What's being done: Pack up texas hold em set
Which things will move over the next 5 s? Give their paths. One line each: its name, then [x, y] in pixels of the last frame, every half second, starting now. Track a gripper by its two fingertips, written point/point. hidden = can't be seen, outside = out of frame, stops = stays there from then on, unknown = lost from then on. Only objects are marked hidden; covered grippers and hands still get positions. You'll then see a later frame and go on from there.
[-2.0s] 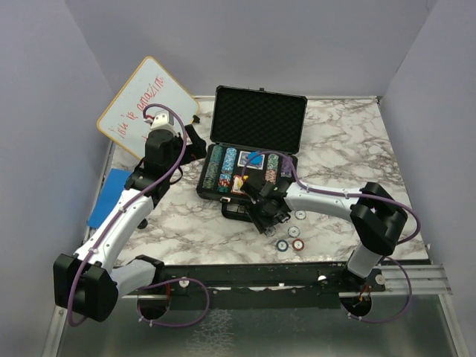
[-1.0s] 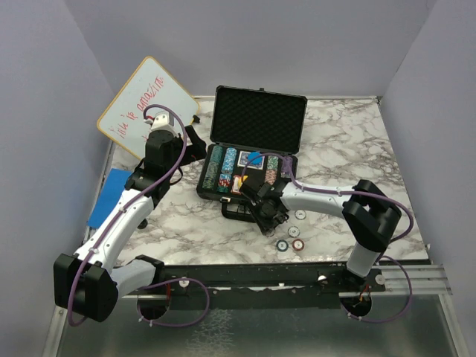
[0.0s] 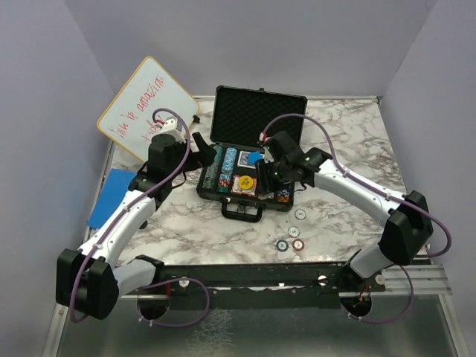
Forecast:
white and blue poker chip: [263, 196] [264, 159] [261, 155] [260, 155] [259, 154] [259, 152] hidden hidden hidden hidden hidden
robot's left gripper: [194, 154]/[216, 151] [225, 155]/[244, 160] [245, 148]/[259, 152] [255, 150]/[258, 150] [252, 150]/[260, 150] [255, 152]/[256, 152] [250, 156]/[250, 156] [230, 176]/[230, 176] [223, 187]/[223, 187] [223, 183]/[223, 183] [223, 183]/[223, 183]
robot's right gripper: [257, 193]/[267, 190] [261, 151]/[270, 156] [257, 150]/[264, 158] [256, 150]/[262, 157] [256, 148]/[262, 156] [254, 148]/[260, 156] [262, 134]/[273, 148] [285, 141]/[297, 156] [289, 144]/[301, 158] [290, 146]/[302, 160] [290, 148]/[302, 162]

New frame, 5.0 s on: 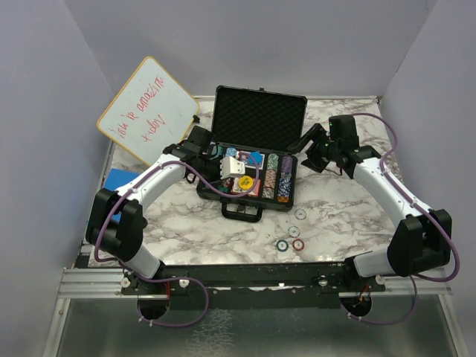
robot's left gripper: [222, 183]/[222, 183] [223, 181]/[223, 181] [224, 173]/[224, 173] [224, 171]/[224, 171] [224, 178]/[224, 178] [223, 177]/[223, 180] [224, 176]/[224, 176] [224, 178]/[224, 178] [223, 171]/[224, 177] [213, 142]/[228, 162] [192, 129]/[219, 133]
robot's right gripper: [290, 148]/[302, 162] [291, 149]/[303, 163] [291, 149]/[303, 163] [291, 149]/[303, 163] [292, 149]/[303, 162] [292, 150]/[304, 163] [292, 151]/[304, 165] [292, 155]/[305, 167] [298, 169]/[315, 180] [298, 201]/[320, 208] [294, 211]/[312, 214]

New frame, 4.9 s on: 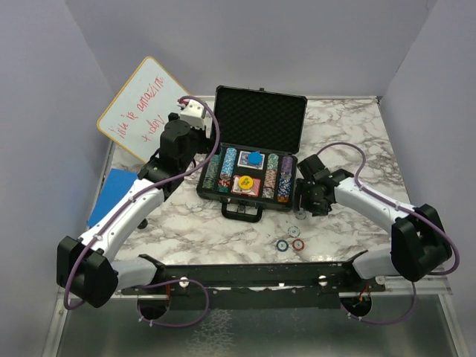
robot's left gripper: [193, 127]/[220, 133] [194, 134]/[221, 136] [200, 136]/[225, 140] [202, 136]/[227, 140] [203, 137]/[228, 141] [207, 139]/[231, 144] [216, 146]/[238, 151] stops

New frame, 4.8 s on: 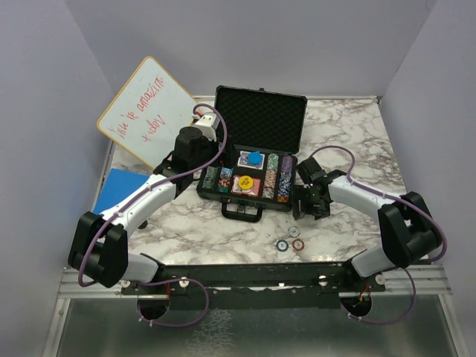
white and grey poker chip: [299, 213] [303, 210] [307, 207] [311, 204] [311, 203] [311, 202] [306, 197] [290, 181] [278, 172] [276, 168] [273, 178]
robot's left gripper: [218, 148]/[240, 153] [218, 149]/[240, 154] [218, 149]/[240, 154] [218, 149]/[240, 154] [218, 149]/[240, 154] [219, 154]/[240, 159] [226, 156]/[246, 161] [243, 166]/[260, 171] [267, 166]/[278, 168] [274, 166]/[274, 166] [272, 178]/[272, 178]
robot's right gripper: [294, 217]/[313, 218] [296, 210]/[314, 212] [304, 203]/[319, 208] [306, 201]/[319, 206] [307, 201]/[316, 204] [308, 201]/[317, 204] [305, 194]/[314, 199] [287, 177]/[295, 183] [274, 166]/[281, 173] [271, 162]/[277, 170] [291, 143]/[304, 157]

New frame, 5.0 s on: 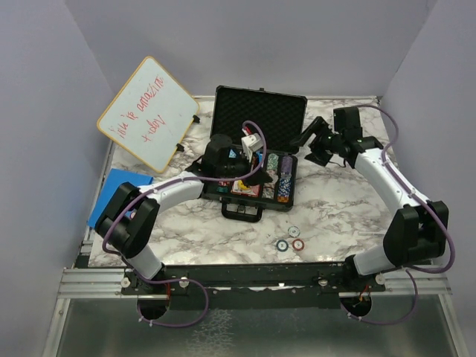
white and grey poker chip: [273, 178] [271, 193] [269, 196] hidden hidden hidden hidden hidden hidden [268, 194] [268, 194]
robot's left gripper: [272, 179]/[272, 179] [270, 195]/[270, 195] [268, 195]/[268, 195] [267, 191]/[268, 195] [269, 195]/[269, 195] [266, 191]/[267, 196] [263, 191]/[264, 200] [266, 196]/[266, 197] [261, 195]/[261, 199] [267, 184]/[268, 191] [243, 138]/[264, 152]
robot's right gripper: [291, 143]/[305, 157] [298, 158]/[312, 170] [297, 159]/[311, 171] [296, 161]/[310, 174] [296, 166]/[310, 178] [296, 170]/[310, 182] [296, 173]/[310, 185] [296, 176]/[310, 188] [296, 176]/[310, 188] [296, 177]/[310, 188] [304, 195]/[322, 203]

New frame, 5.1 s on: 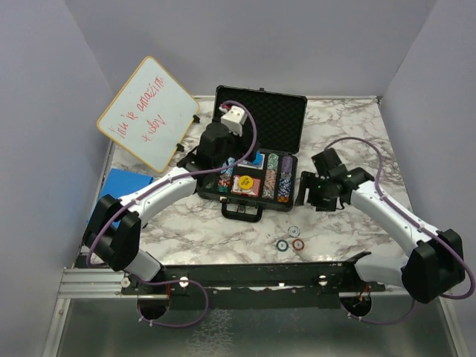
white and grey poker chip: [294, 231] [294, 231] [294, 231] [294, 231] [295, 227] [295, 205] [285, 180] [273, 160] hidden [278, 159] hidden
robot's left gripper: [234, 134]/[258, 143] [211, 137]/[235, 138] [213, 139]/[236, 140] [214, 140]/[237, 141] [216, 141]/[239, 142] [219, 146]/[241, 148] [240, 152]/[259, 157] [267, 165]/[277, 168] [272, 158]/[276, 159] [278, 162]/[278, 162] [285, 168]/[285, 168]
robot's right gripper: [296, 204]/[316, 209] [285, 229]/[304, 227] [285, 231]/[301, 229] [288, 230]/[299, 229] [292, 226]/[302, 226] [291, 205]/[302, 206] [283, 166]/[293, 169] [274, 156]/[282, 162] [271, 154]/[278, 160] [287, 146]/[301, 159] [312, 158]/[326, 172]

